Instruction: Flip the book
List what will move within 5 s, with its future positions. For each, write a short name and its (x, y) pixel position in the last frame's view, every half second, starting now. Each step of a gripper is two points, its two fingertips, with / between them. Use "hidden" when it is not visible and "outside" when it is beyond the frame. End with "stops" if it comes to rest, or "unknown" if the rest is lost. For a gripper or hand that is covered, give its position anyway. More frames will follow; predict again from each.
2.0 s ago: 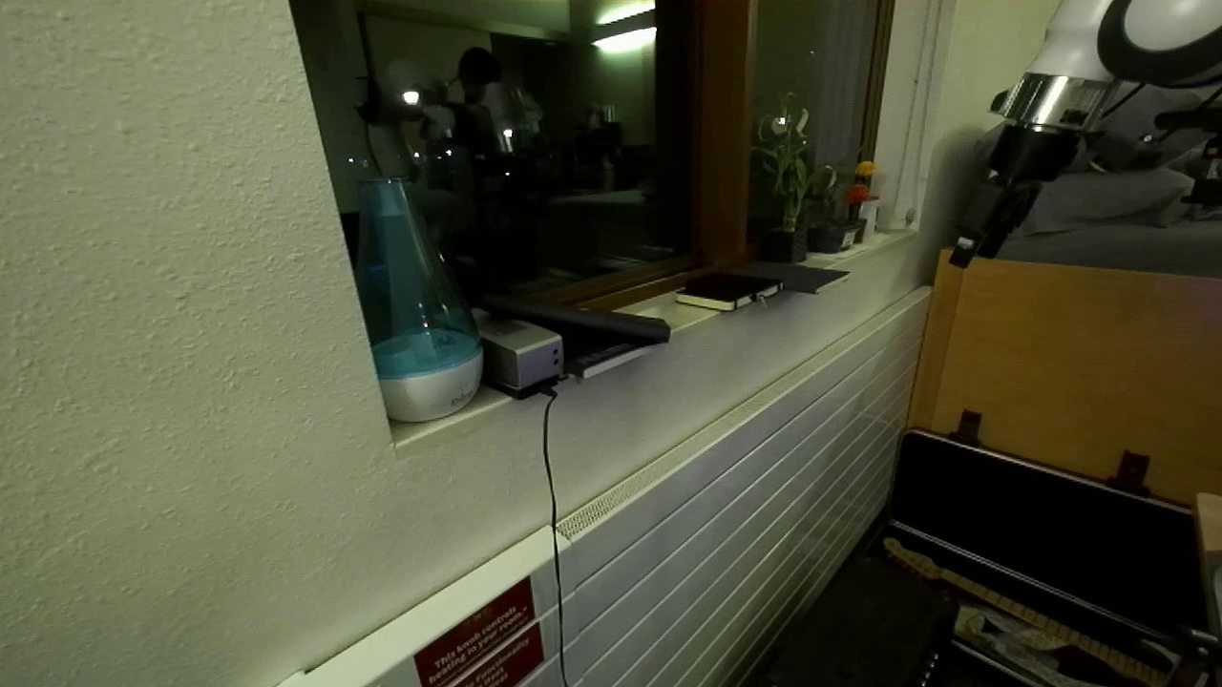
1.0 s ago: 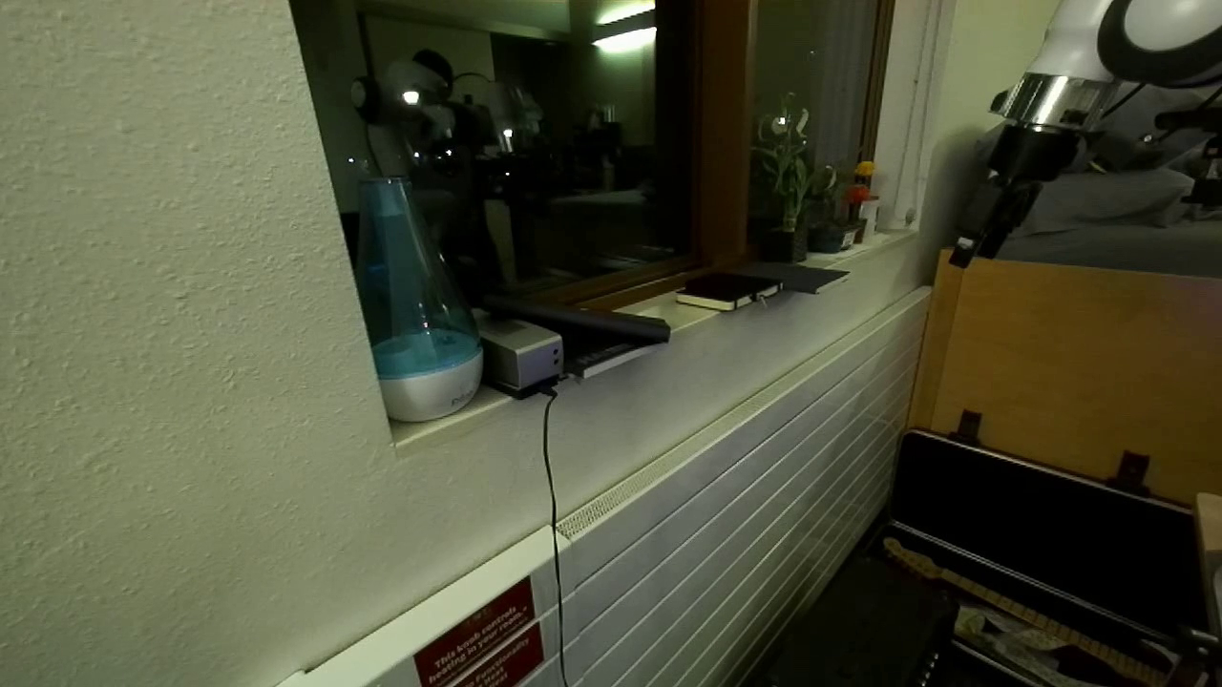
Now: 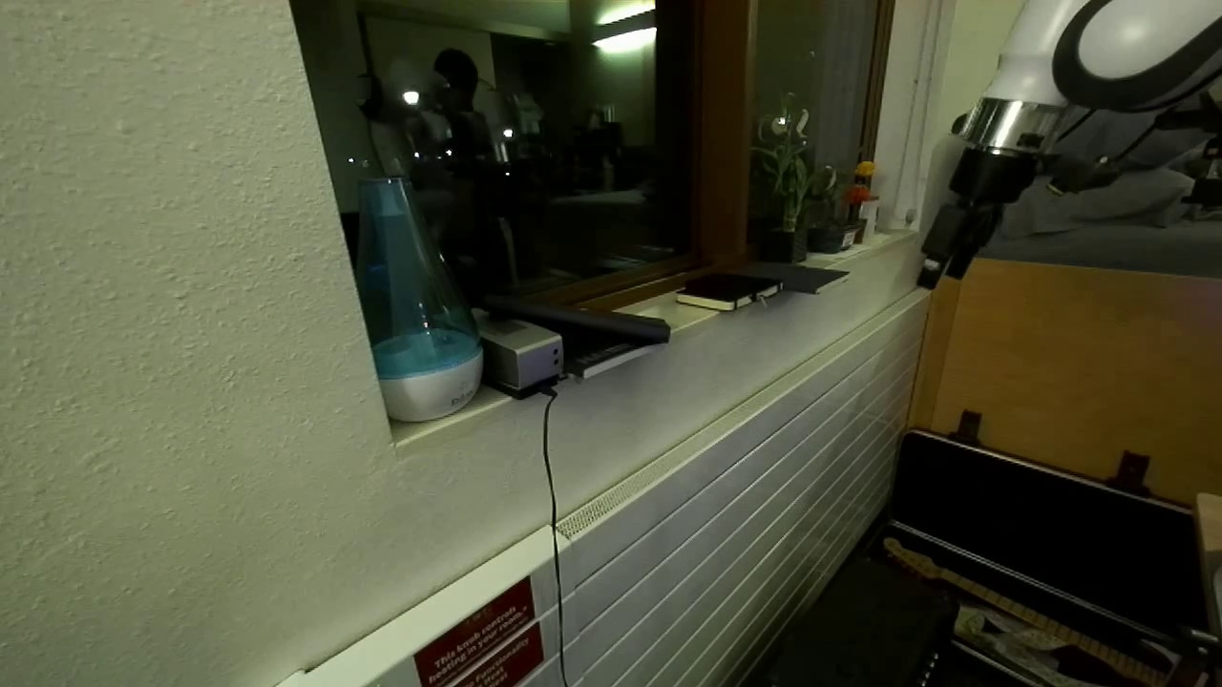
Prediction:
gripper: (955, 276)/(928, 286) (871, 317)/(848, 333) (816, 301)/(809, 327) (779, 307)/(787, 344) (747, 308)/(768, 357) (750, 277)/(771, 330) (744, 290)/(767, 347) (711, 277)/(735, 342) (687, 293)/(702, 357) (684, 337)/(695, 400) (665, 328)/(671, 394)

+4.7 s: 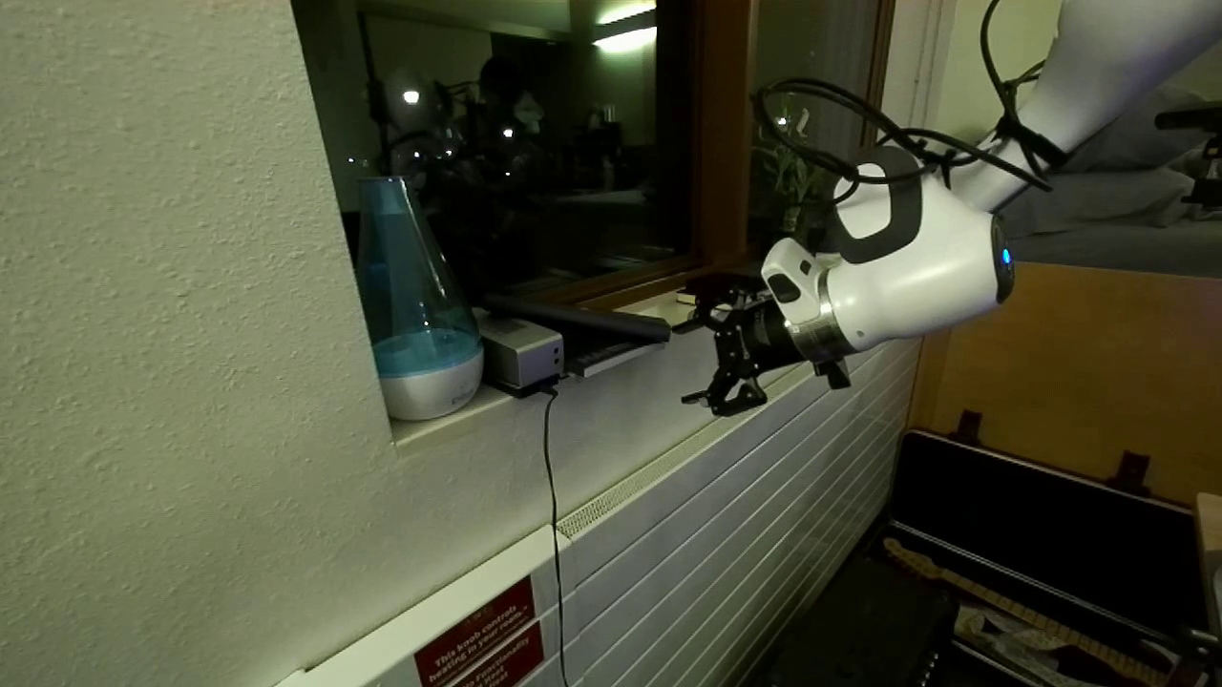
gripper: (677, 334)/(685, 397) (666, 326)/(671, 392) (670, 336)/(673, 371) (674, 351)/(674, 354) (678, 348)/(678, 349) (691, 336)/(691, 345) (688, 295)/(686, 333) (688, 280)/(685, 338) (674, 284)/(668, 340) (659, 316)/(655, 343) (656, 312)/(654, 323)

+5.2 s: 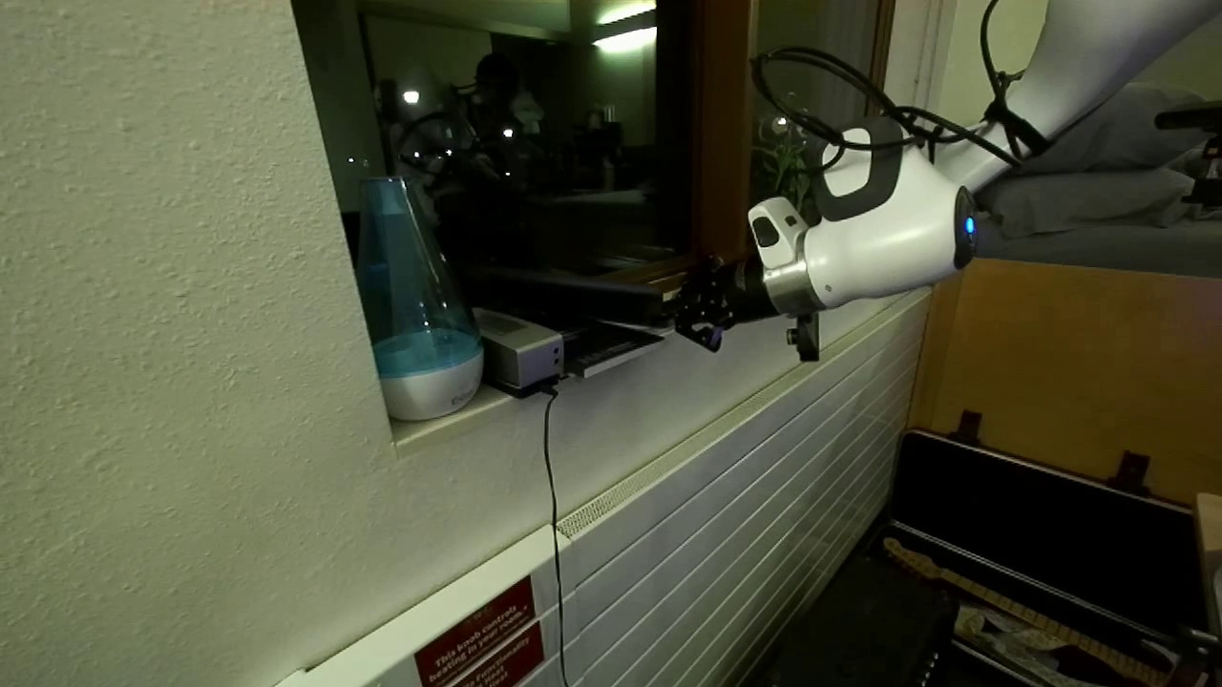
black book: (571, 296) (617, 281) (650, 270) (668, 269) (697, 281) (692, 301) (689, 313) stops
gripper: (660, 311)/(659, 322) (700, 303)/(700, 312) (735, 268)/(734, 274) (735, 304)/(734, 308) (759, 346)/(755, 348) (769, 316)/(764, 315) (768, 292)/(762, 289) (775, 259)/(763, 256) (783, 178)/(759, 179) (763, 126)/(739, 144) (714, 83)/(696, 123)

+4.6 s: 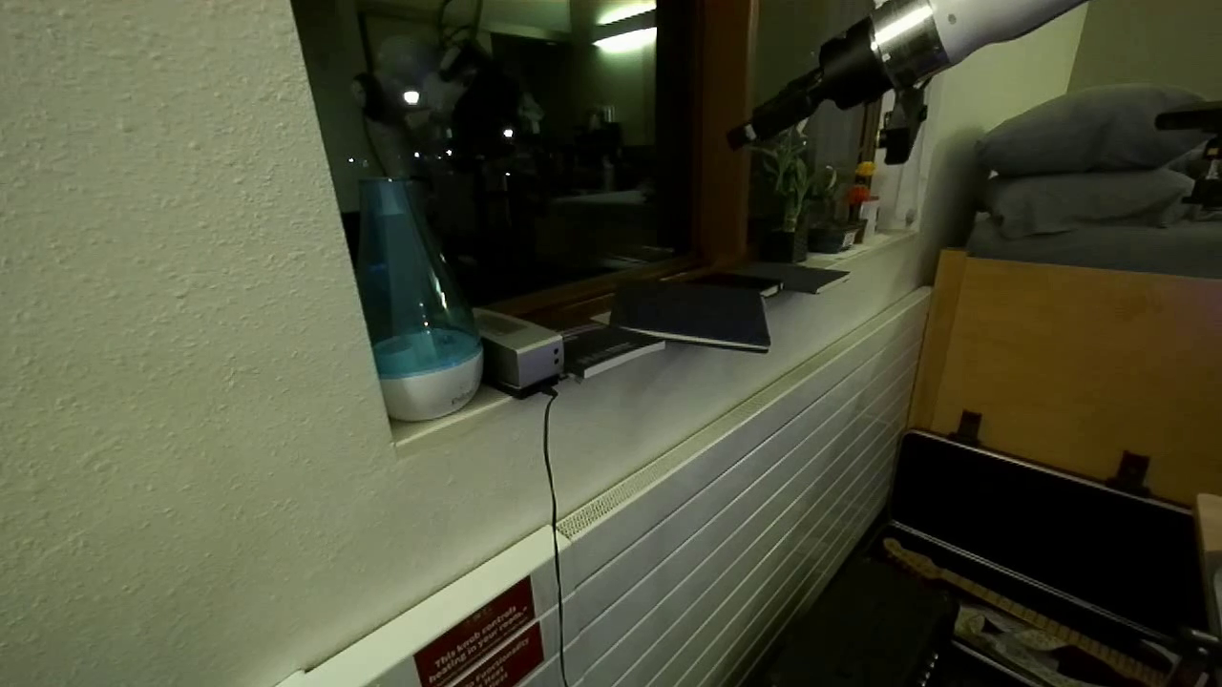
gripper: (754, 118)/(730, 140) (706, 72)/(691, 118) (727, 12)/(712, 89) (853, 57)/(839, 144) (937, 123)/(924, 202) (967, 187)/(972, 250) stops

